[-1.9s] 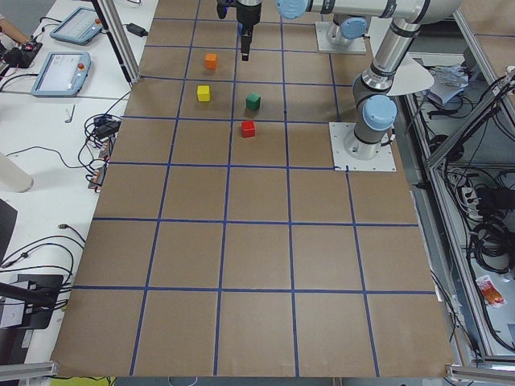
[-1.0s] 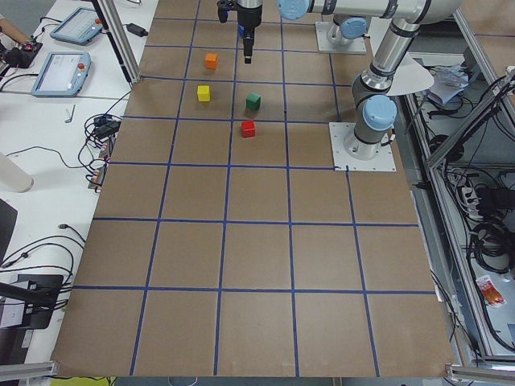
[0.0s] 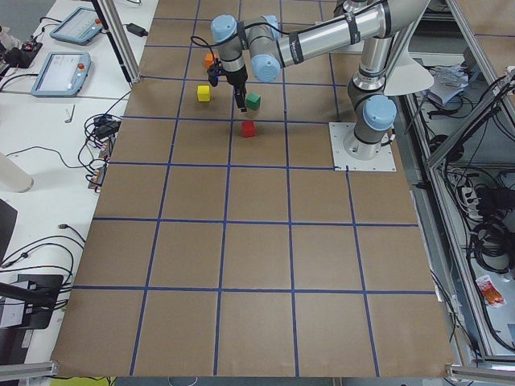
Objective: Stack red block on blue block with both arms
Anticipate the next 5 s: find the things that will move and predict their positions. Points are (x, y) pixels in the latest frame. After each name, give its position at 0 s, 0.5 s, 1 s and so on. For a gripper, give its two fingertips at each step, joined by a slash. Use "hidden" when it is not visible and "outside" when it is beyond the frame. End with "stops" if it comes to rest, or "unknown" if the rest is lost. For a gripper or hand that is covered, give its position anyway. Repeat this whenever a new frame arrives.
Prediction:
red block: (248, 129) (248, 129) (248, 130) (246, 119) (241, 99) (236, 79) (233, 73) (232, 77) stops
robot's left gripper: (245, 111)/(245, 95) (246, 129)/(246, 114) (248, 136)/(247, 123) (242, 128)/(242, 119) (228, 89)/(229, 80) (233, 73)/(233, 66) (235, 78)/(235, 70) (230, 78)/(231, 66) (226, 71)/(229, 58) (233, 63)/(238, 48) (241, 53)/(244, 38)
robot's right gripper: outside outside outside outside outside outside outside outside outside (238, 3)/outside (223, 29)/(226, 19)

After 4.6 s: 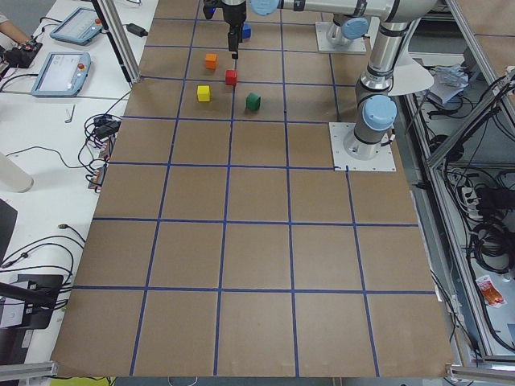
red block: (231, 77) (231, 77) (231, 77) (231, 77) (231, 77) (231, 78) (231, 78) (229, 63) (226, 42) (230, 21) (233, 18)
robot's left gripper: (236, 59)/(240, 44) (243, 53)/(246, 38) (246, 53)/(248, 37) (248, 52)/(250, 37) (249, 53)/(251, 37) (246, 53)/(250, 38) (246, 54)/(250, 38) stops
robot's right gripper: (233, 9)/outside (222, 37)/(224, 26) (226, 56)/(228, 45) (231, 68)/(232, 57) (232, 75)/(233, 64) (232, 80)/(233, 69) (232, 81)/(233, 74) (229, 75)/(230, 69) (226, 45)/(228, 39) (231, 24)/(233, 18) (239, 18)/(239, 12)

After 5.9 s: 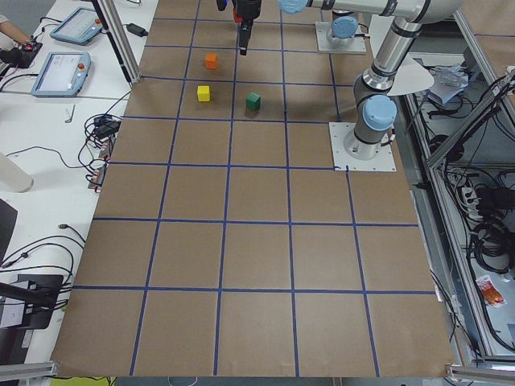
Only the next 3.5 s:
robot's right gripper: (242, 19)/(240, 14) (245, 23)/(243, 18) (246, 24)/(244, 19) (246, 24)/(244, 19) (246, 24)/(243, 15) (245, 13)/(243, 4) outside outside

